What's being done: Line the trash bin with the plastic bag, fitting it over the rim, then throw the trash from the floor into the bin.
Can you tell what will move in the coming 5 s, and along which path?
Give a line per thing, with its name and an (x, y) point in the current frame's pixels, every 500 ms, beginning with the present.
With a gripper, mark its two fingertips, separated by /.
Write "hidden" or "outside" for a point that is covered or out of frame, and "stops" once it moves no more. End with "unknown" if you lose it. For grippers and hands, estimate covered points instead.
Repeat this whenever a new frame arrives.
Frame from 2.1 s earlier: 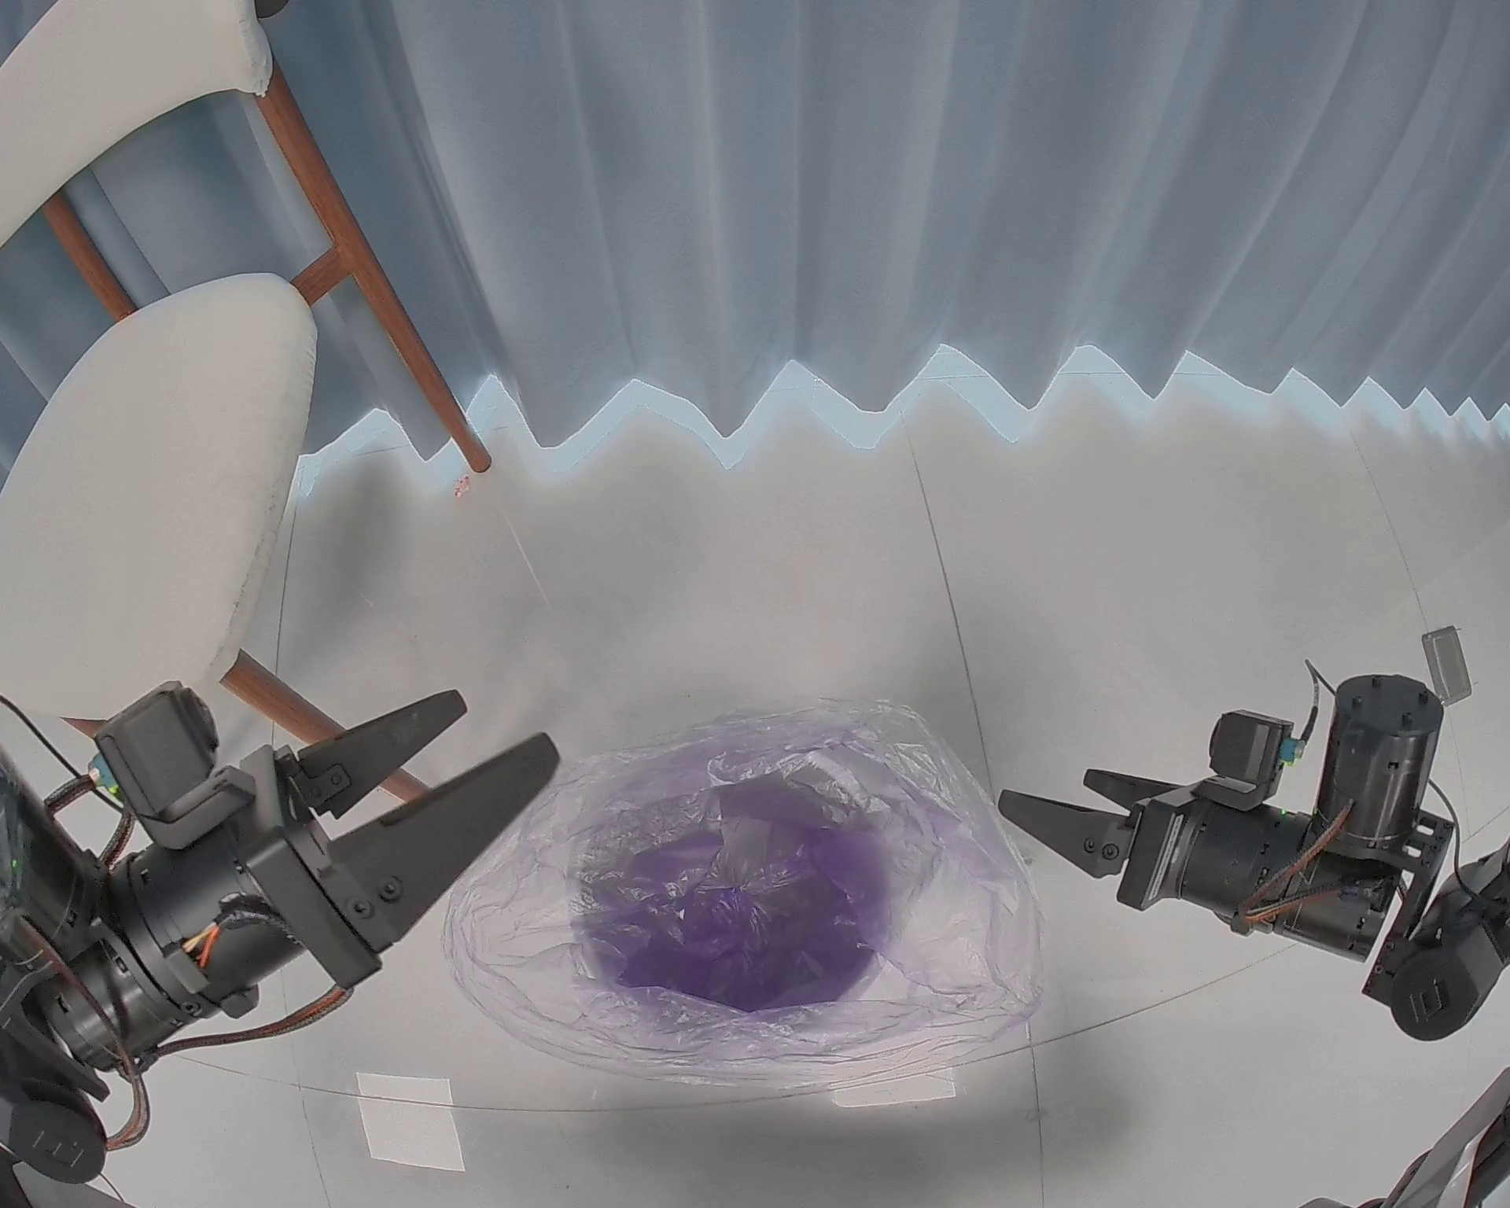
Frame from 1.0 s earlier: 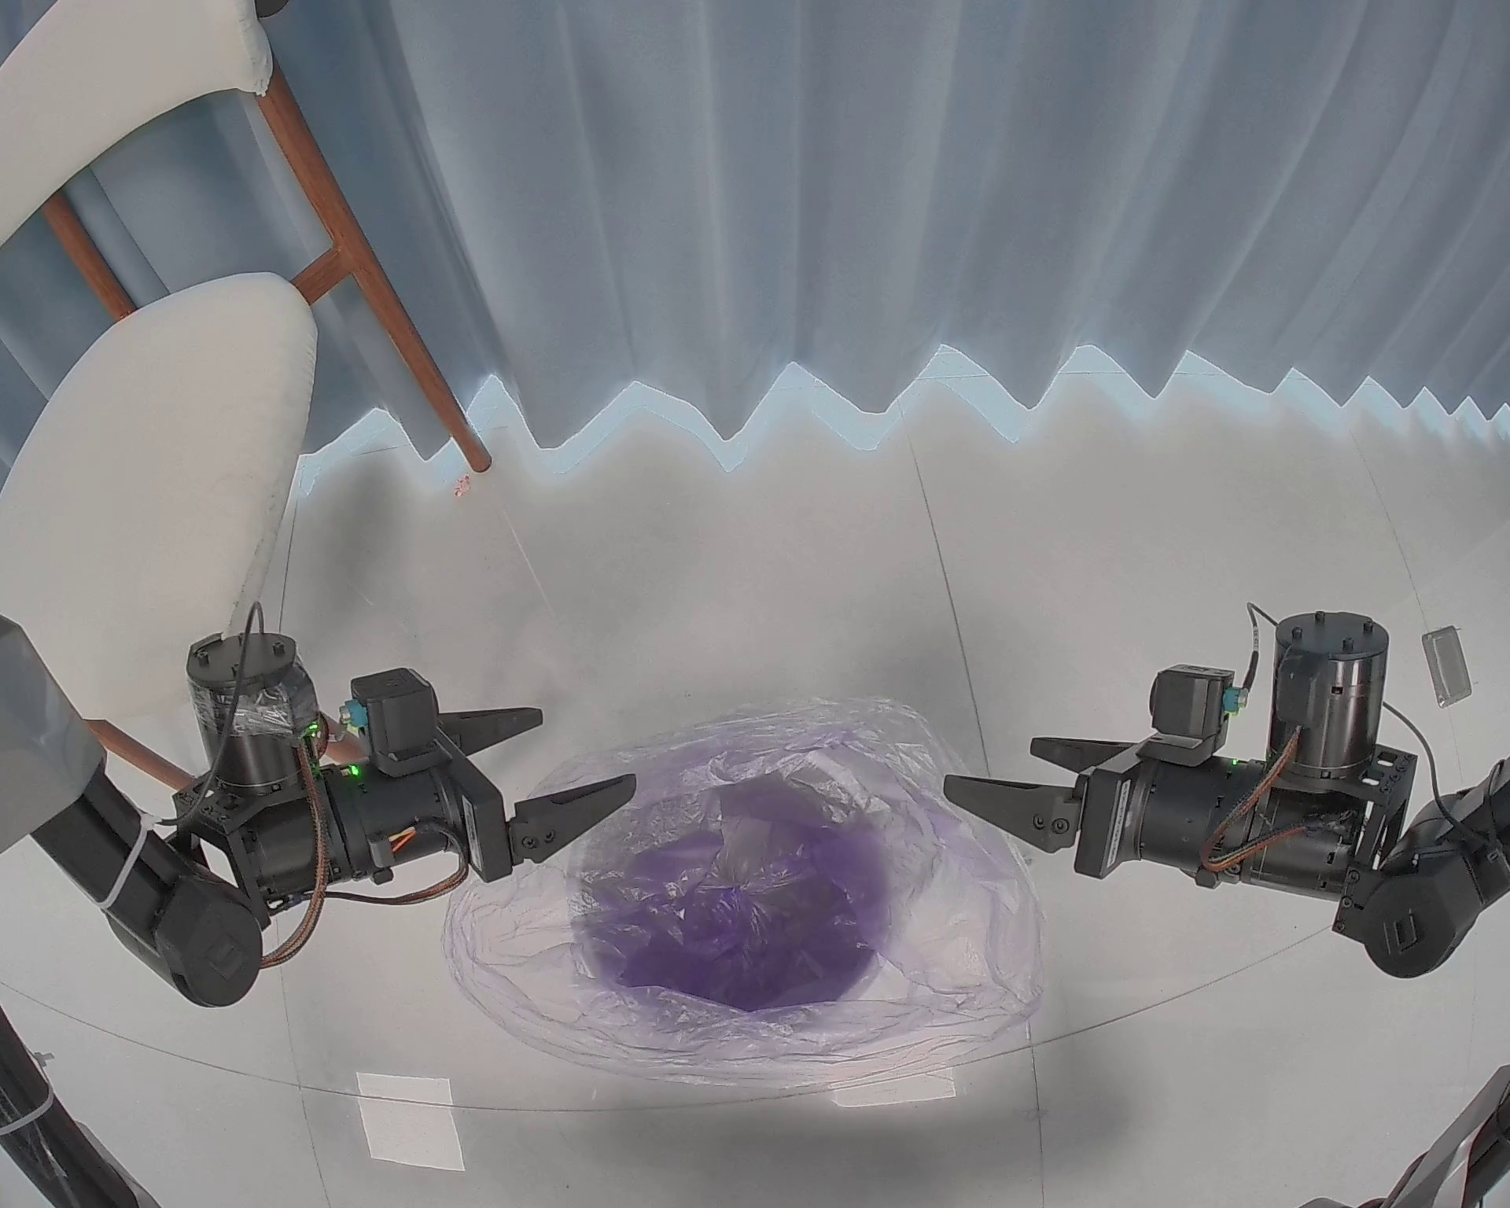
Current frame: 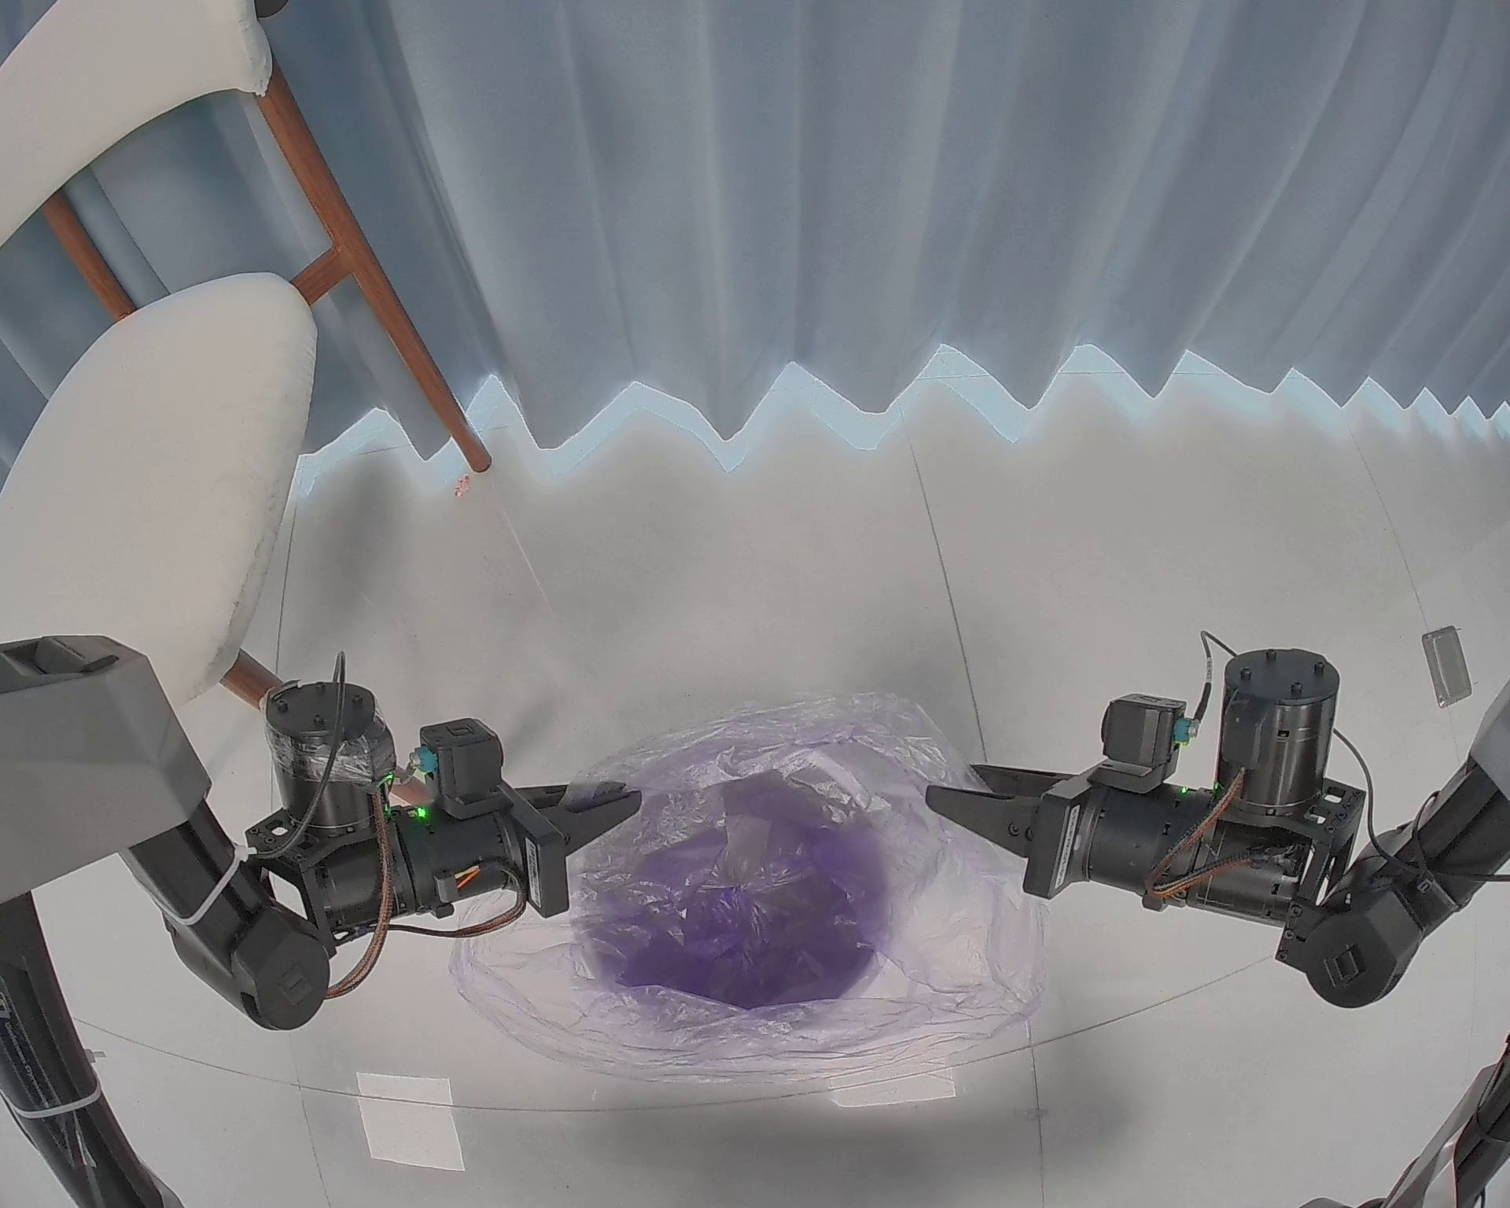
purple plastic bag: (750, 889) (758, 850) (754, 820) (751, 823) (747, 847) (746, 862) (746, 864) (748, 847) (748, 788) (746, 717) (743, 632)
round purple trash bin: (731, 892) (731, 892) (731, 892) (731, 892) (731, 892) (731, 892) (731, 892) (731, 880) (729, 820) (727, 746) (727, 668)
robot's left gripper: (622, 790)/(634, 799) (629, 743)/(634, 743) (615, 698)/(618, 697) (611, 698)/(615, 697) (611, 731)/(614, 729) (607, 759)/(610, 756) (595, 766)/(607, 756) (563, 735)/(610, 685) (563, 677)/(606, 629) (535, 619)/(567, 568) (513, 687)/(575, 644)
robot's right gripper: (936, 800)/(974, 785) (969, 730)/(973, 730) (949, 670)/(953, 672) (925, 695)/(928, 698) (917, 726)/(920, 729) (919, 764)/(923, 768) (923, 778)/(927, 782) (926, 723)/(956, 789) (963, 684)/(983, 745) (973, 672)/(1004, 754) (974, 653)/(1023, 733)

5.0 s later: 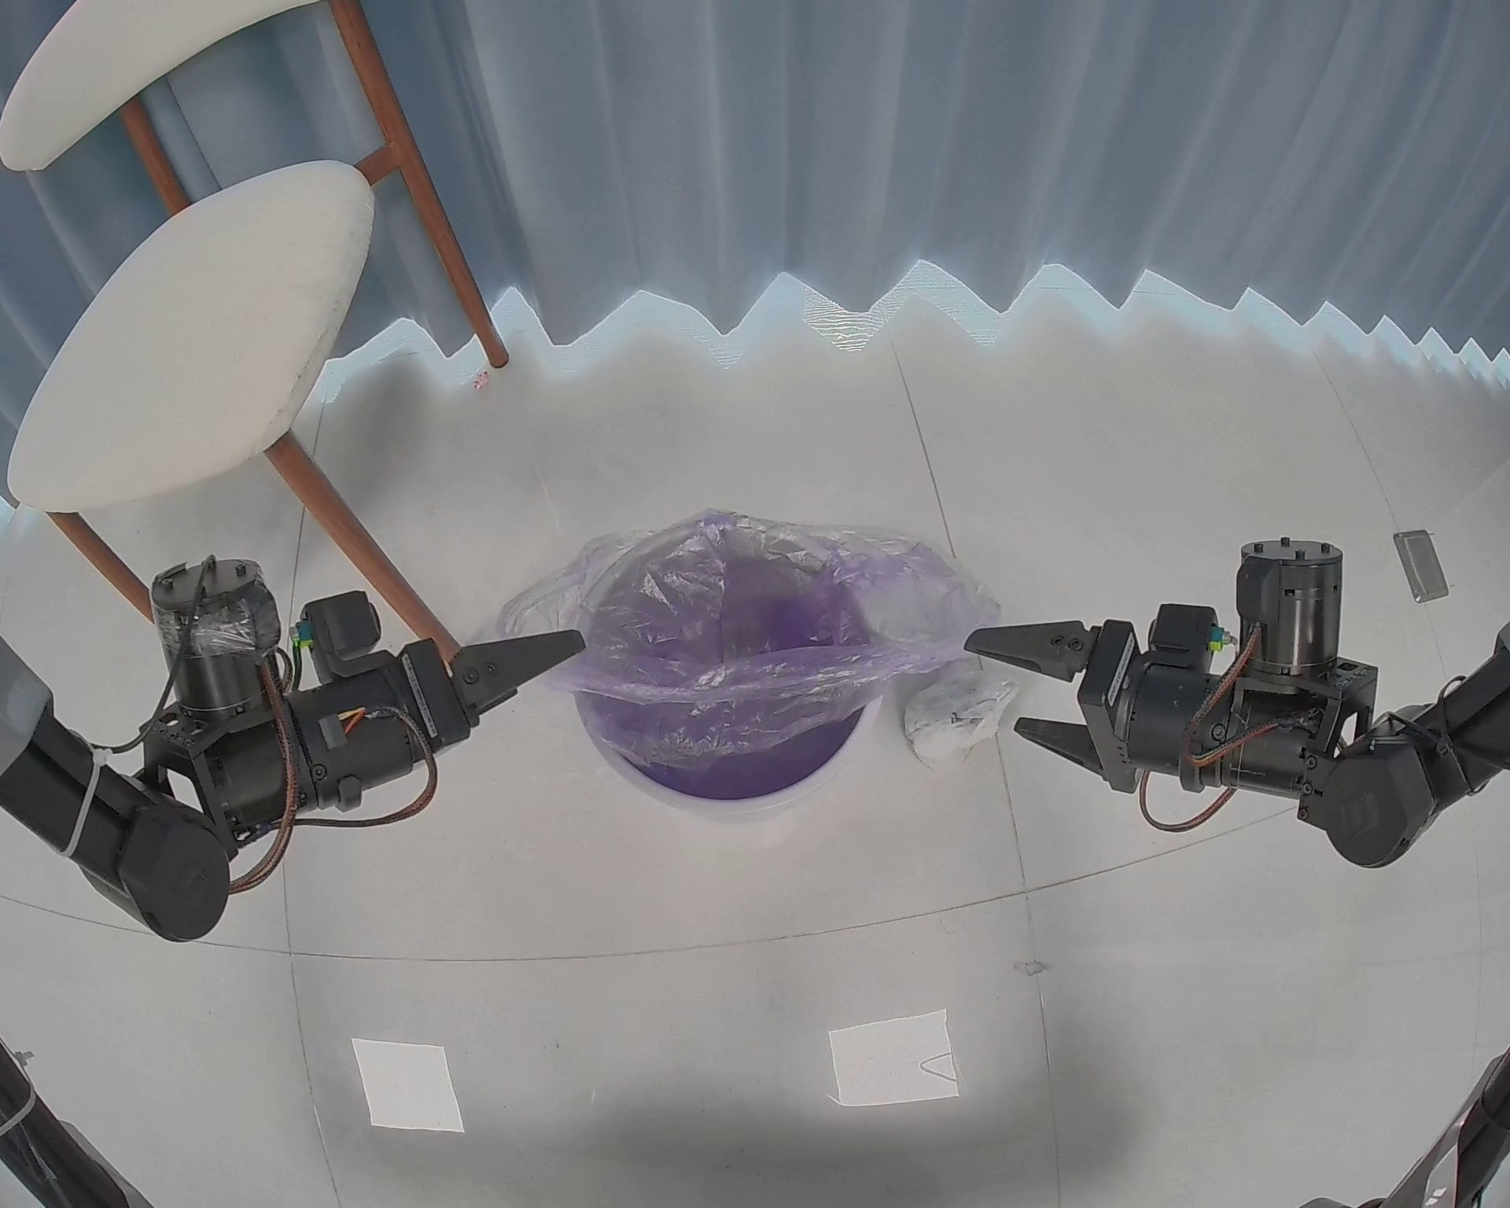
purple plastic bag: (743, 632) (743, 630) (746, 628) (748, 625) (750, 623) (750, 642) (746, 687) (748, 691) (753, 680) (759, 675) (764, 675)
robot's left gripper: (513, 687)/(575, 644) (550, 714)/(613, 648) (572, 707)/(623, 625) (586, 692)/(631, 607) (607, 670)/(613, 658) (600, 724)/(603, 721) (608, 808)/(612, 806) (612, 831)/(615, 829) (603, 821)/(606, 819) (583, 803)/(587, 800) (584, 810)/(587, 808)
robot's right gripper: (974, 653)/(1023, 733) (920, 618)/(961, 711) (913, 602)/(947, 695) (903, 584)/(930, 681) (915, 651)/(919, 663) (916, 733)/(919, 737) (878, 825)/(881, 828) (887, 846)/(891, 848) (903, 819)/(907, 822) (923, 792)/(927, 795) (913, 789)/(934, 805)

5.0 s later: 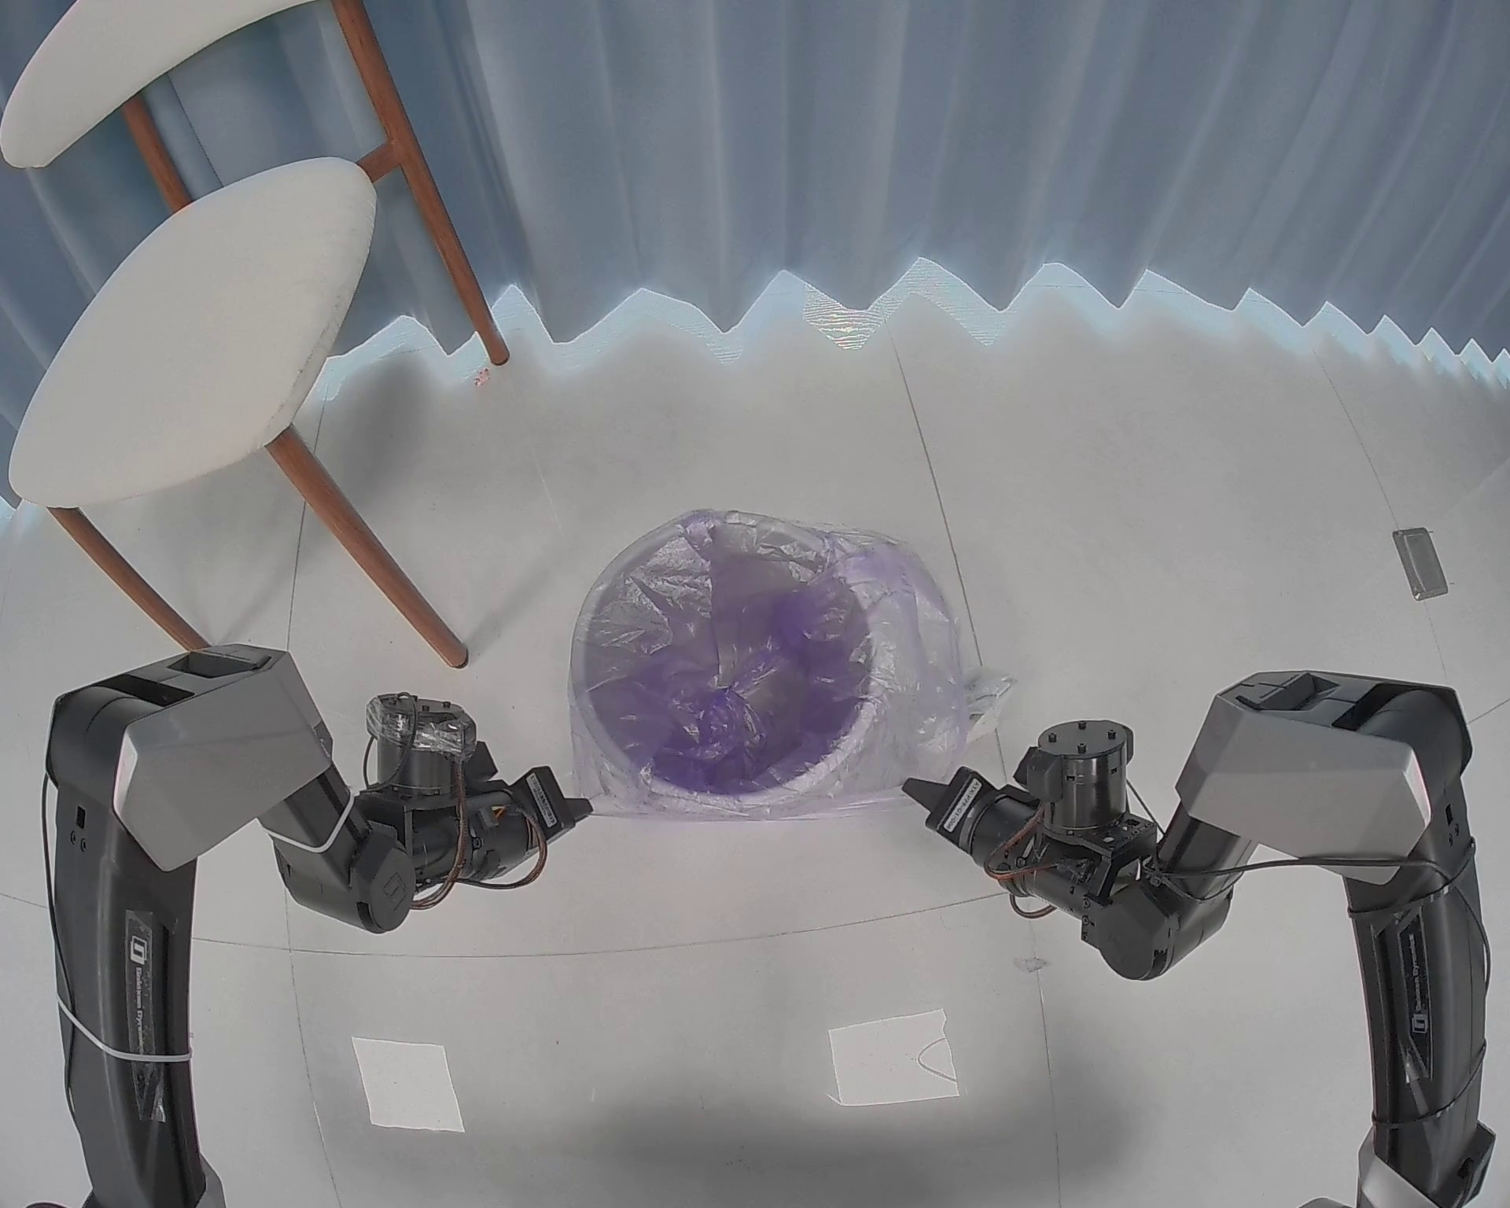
robot's left gripper: (584, 810)/(587, 808) (550, 809)/(606, 769) (506, 757)/(562, 710) (520, 755)/(577, 725) (554, 752)/(581, 742) (568, 743)/(570, 741) (516, 754)/(559, 737) (564, 735)/(571, 662) (605, 699)/(608, 662) (590, 681)/(590, 677) (579, 699)/(580, 695)
robot's right gripper: (913, 789)/(934, 805) (885, 798)/(949, 844) (967, 724)/(1018, 774) (996, 690)/(1042, 743) (993, 689)/(1039, 740) (991, 688)/(1036, 736) (987, 701)/(1032, 748) (984, 704)/(1030, 751) (980, 704)/(1024, 748) (976, 714)/(1021, 757) (972, 724)/(1017, 767)

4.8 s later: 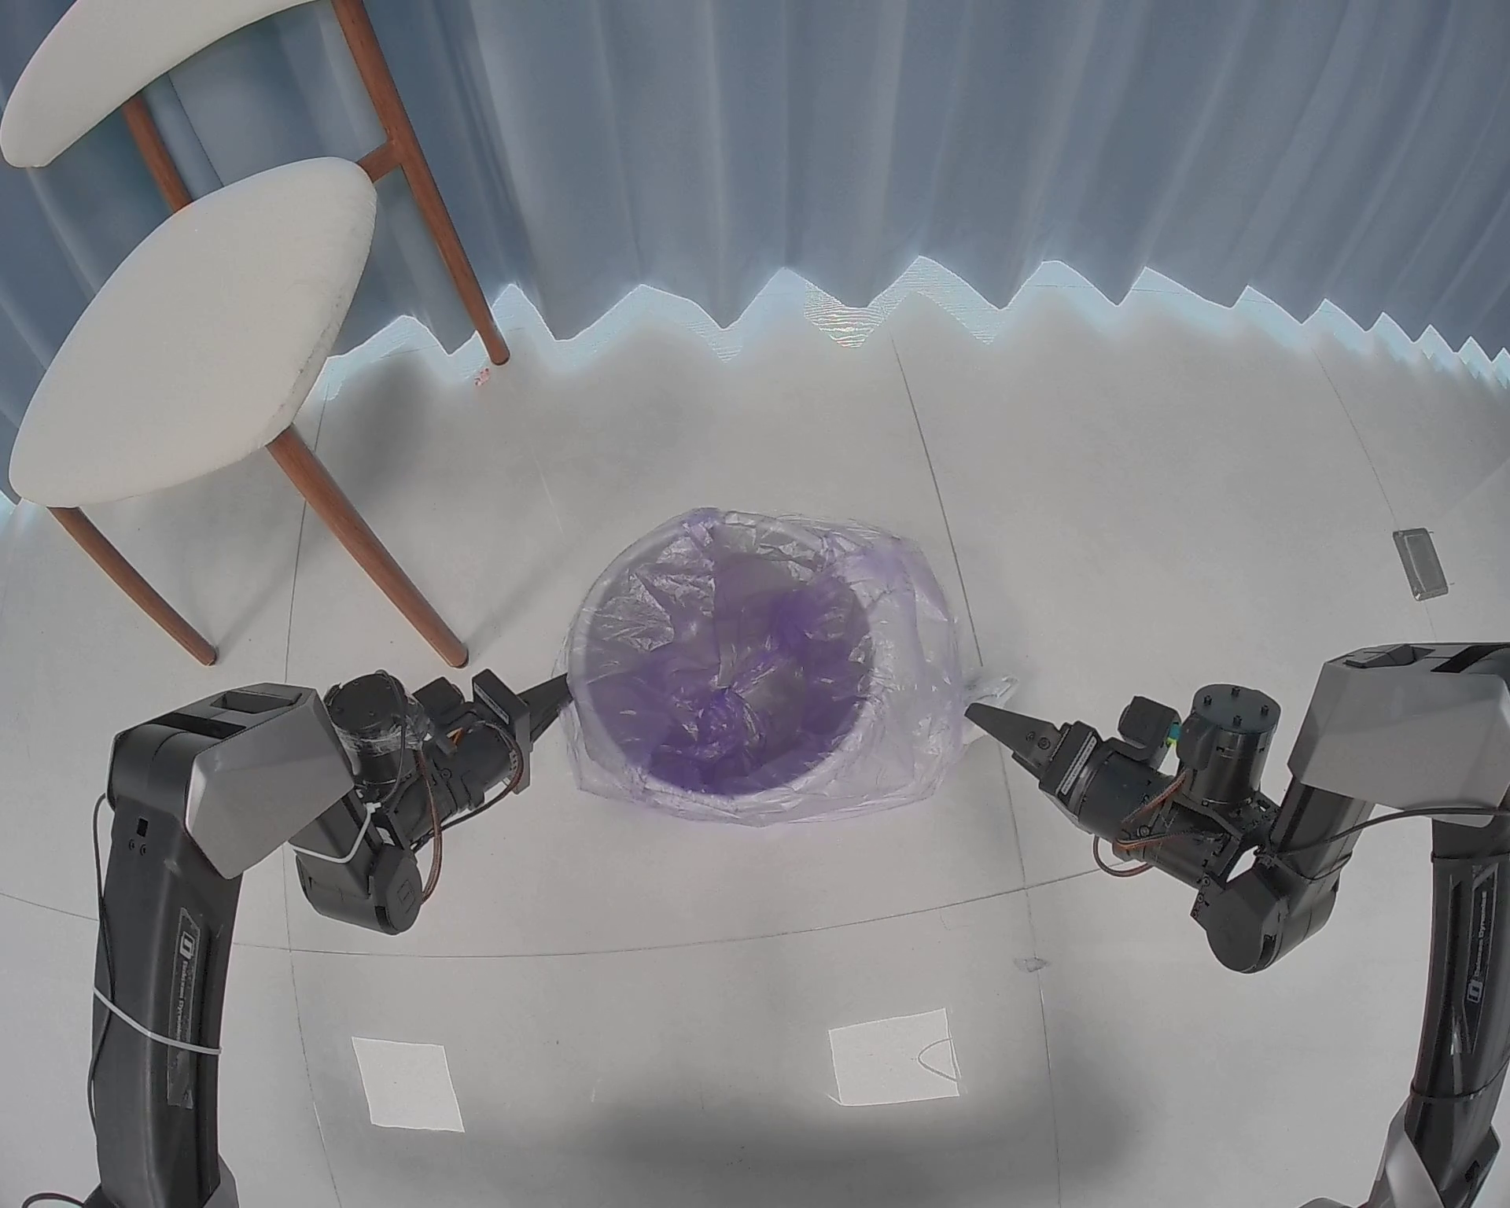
purple plastic bag: (762, 670) (760, 682) (758, 682) (756, 682) (751, 674) (721, 652) (715, 649) (714, 650) (707, 653) stops
round purple trash bin: (727, 663) (729, 663) (728, 662) (727, 661) (721, 652) (688, 627) stops
robot's left gripper: (577, 684)/(578, 681) (585, 729)/(586, 726) (590, 750)/(591, 747) (558, 741)/(578, 682) (413, 504)/(430, 440) (359, 386)/(382, 320) (368, 372)/(402, 315) (366, 369)/(400, 311) (368, 371)/(402, 314) (371, 374)/(406, 317) (379, 381)/(416, 324)
robot's right gripper: (974, 718)/(1019, 761) (970, 731)/(1016, 773) (969, 738)/(1015, 779) (965, 728)/(1003, 781) (953, 693)/(991, 762) (922, 630)/(957, 705) (896, 628)/(932, 689) (896, 641)/(905, 662) (893, 682)/(895, 685) (891, 685)/(894, 688) (868, 663)/(902, 704)

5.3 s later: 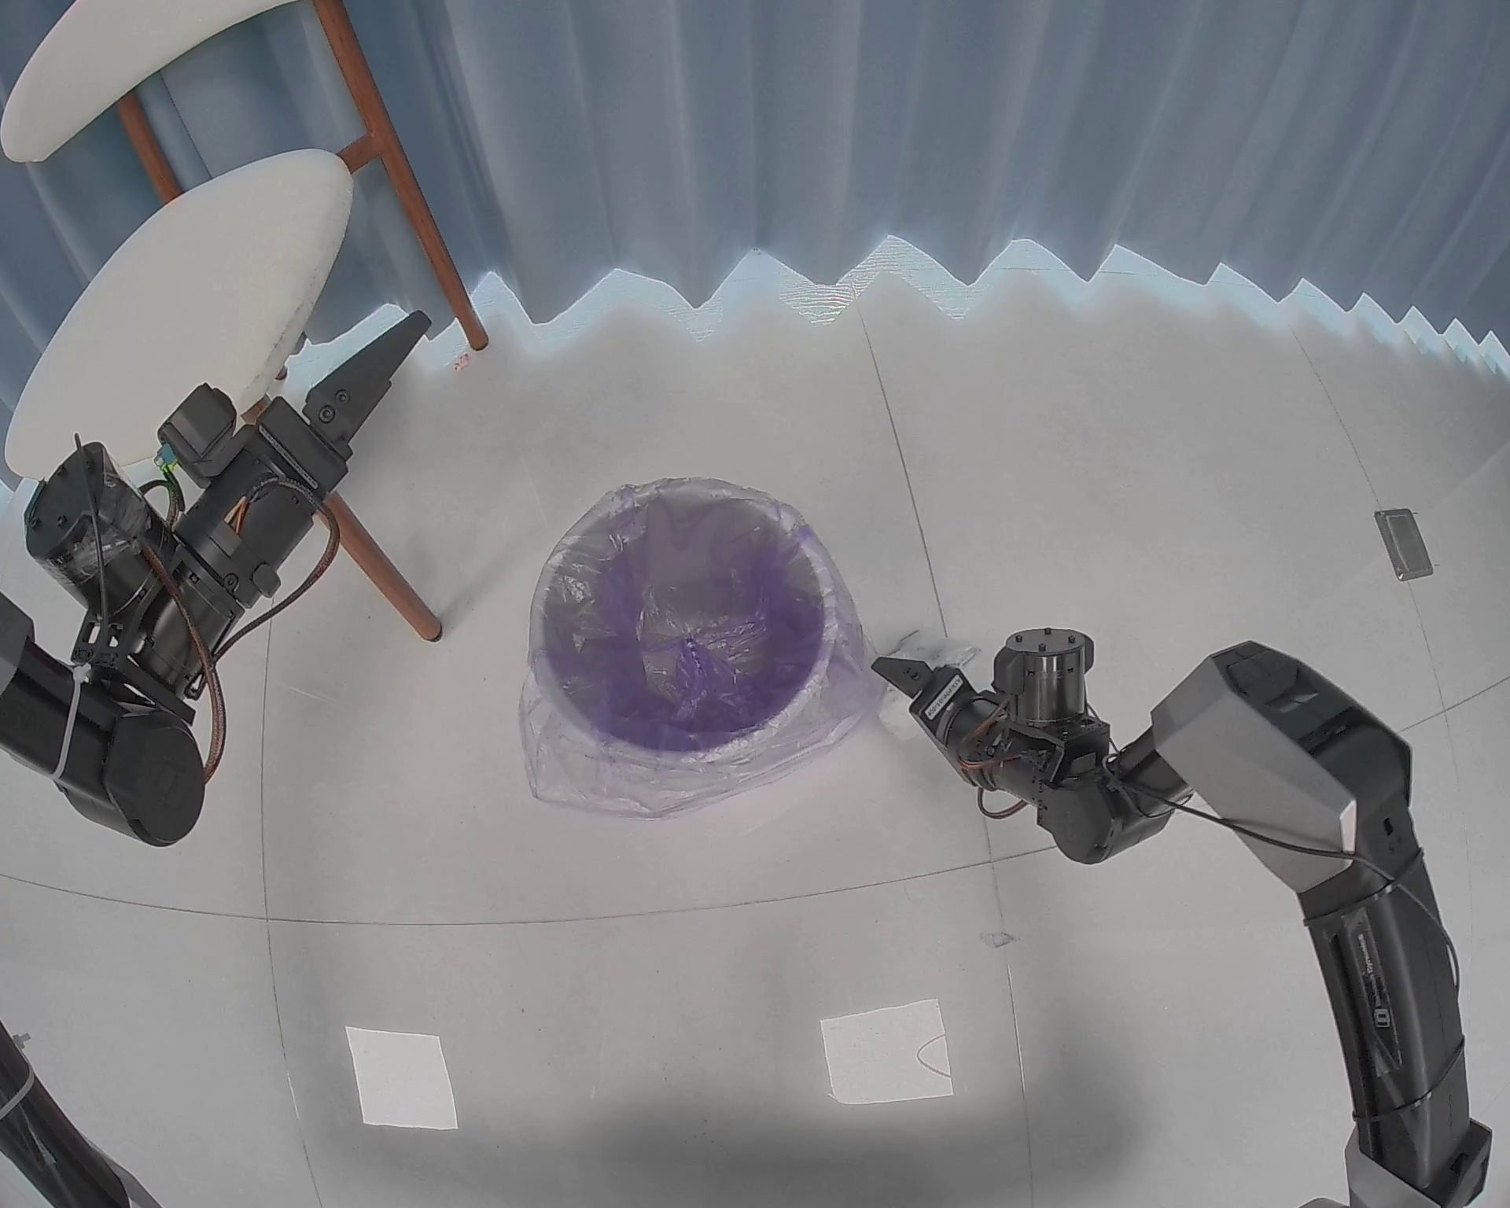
purple plastic bag: (694, 654) (694, 654) (694, 654) (694, 654) (694, 654) (694, 654) (694, 695) (692, 740) (689, 783) (691, 779) (709, 770)
round purple trash bin: (684, 623) (684, 623) (684, 623) (684, 623) (684, 623) (684, 623) (686, 672) (686, 722) (684, 769) (687, 768) (710, 771)
robot's left gripper: (381, 383)/(418, 328) (396, 395)/(430, 342) (482, 471)/(542, 457) (560, 618)/(654, 635) (514, 695)/(618, 712) (483, 641)/(587, 647) (419, 562)/(523, 570) (452, 515)/(564, 529) (461, 510)/(577, 526) stops
robot's right gripper: (880, 671)/(931, 733) (956, 775)/(1033, 812) (994, 766)/(1080, 749) (995, 800)/(1088, 765) (982, 825)/(1076, 789) (919, 782)/(993, 815) (802, 798)/(891, 842) (762, 793)/(853, 864) (749, 806)/(838, 878) (794, 846)/(805, 854) (838, 803)/(853, 805)

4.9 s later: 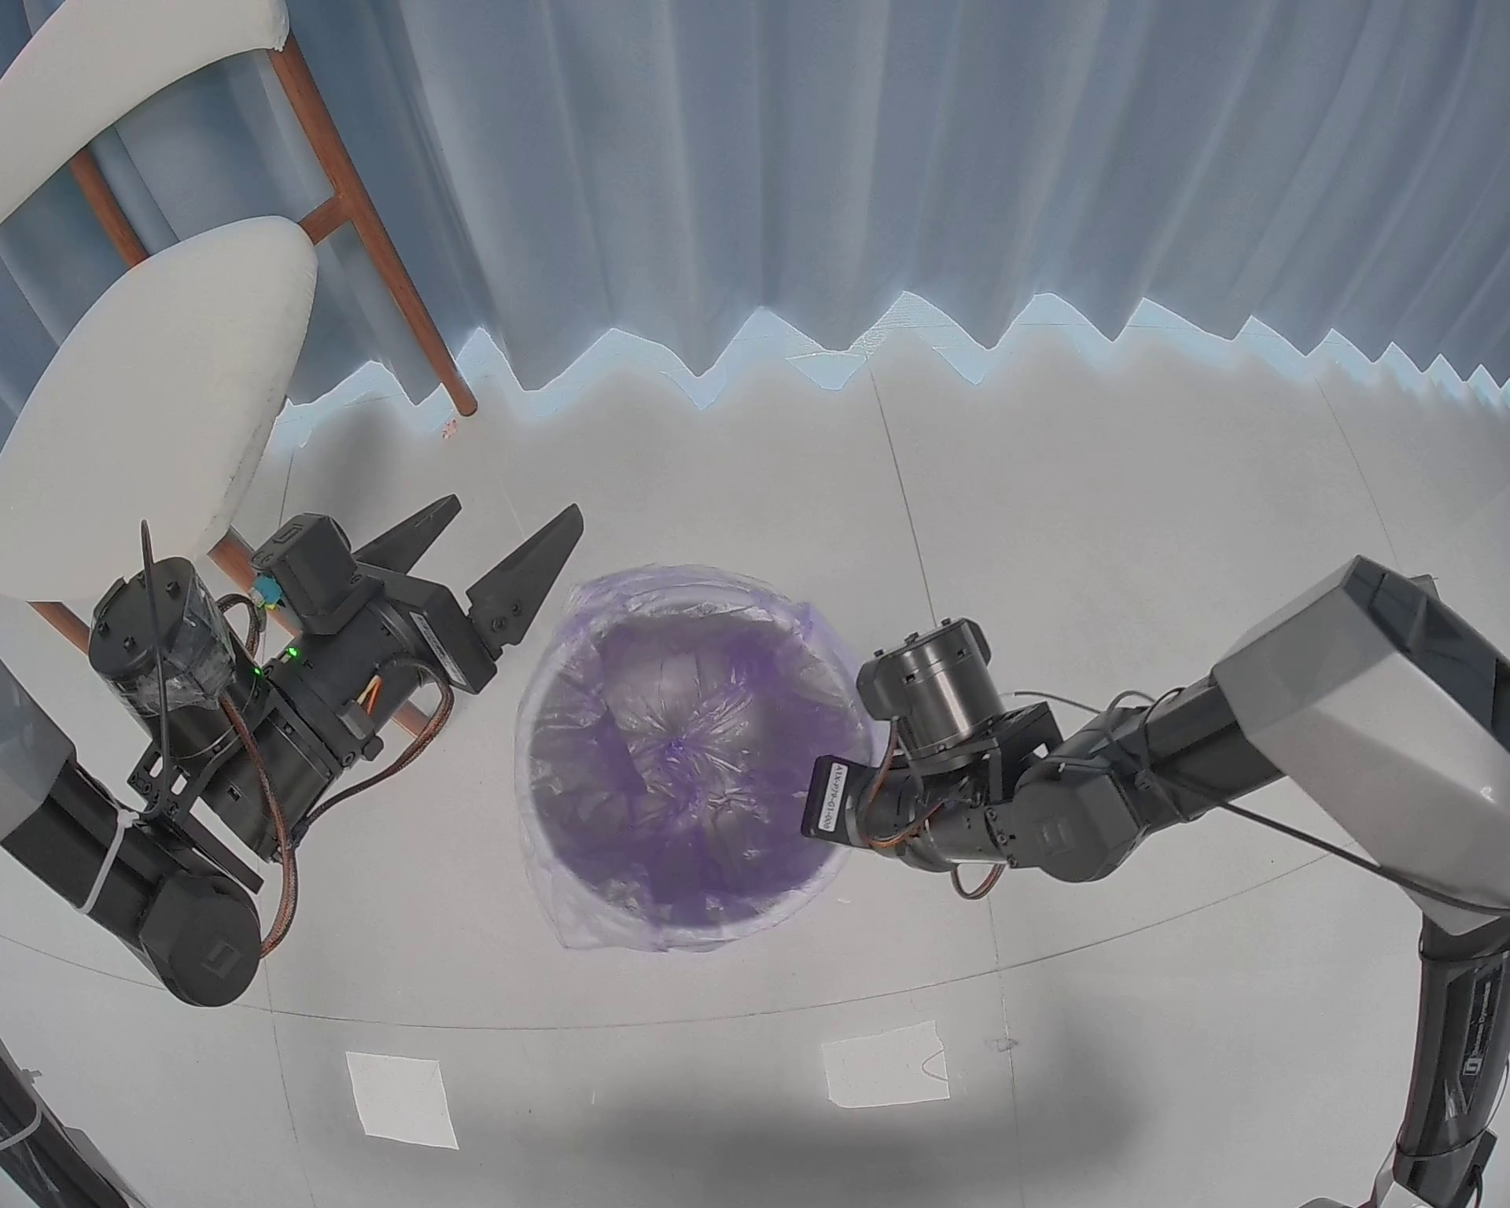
purple plastic bag: (698, 760) (753, 809) (728, 836) (703, 863) (700, 869) (701, 871) (701, 863) (701, 827) (701, 805) stops
round purple trash bin: (698, 762) (757, 805) (731, 830) (704, 856) (700, 864) (701, 866) (701, 857) (701, 817) (701, 793) stops
robot's left gripper: (454, 506)/(570, 520) (441, 496)/(556, 507) (449, 504)/(562, 515) (451, 505)/(564, 516) (438, 486)/(554, 483) (380, 592)/(480, 580) (339, 749)/(404, 717) (391, 827)/(460, 794) (412, 847)/(482, 813) (446, 898)/(514, 880) (473, 875)/(542, 859)
robot's right gripper: (821, 816)/(835, 820) (883, 766)/(896, 762) (853, 786)/(864, 779) (802, 786)/(892, 749) (806, 707)/(903, 702) (897, 731)/(964, 754) (1017, 604)/(1021, 705) (1019, 618)/(1026, 718) (1012, 644)/(1026, 740) (1006, 661)/(1024, 753) (1000, 669)/(1019, 760)

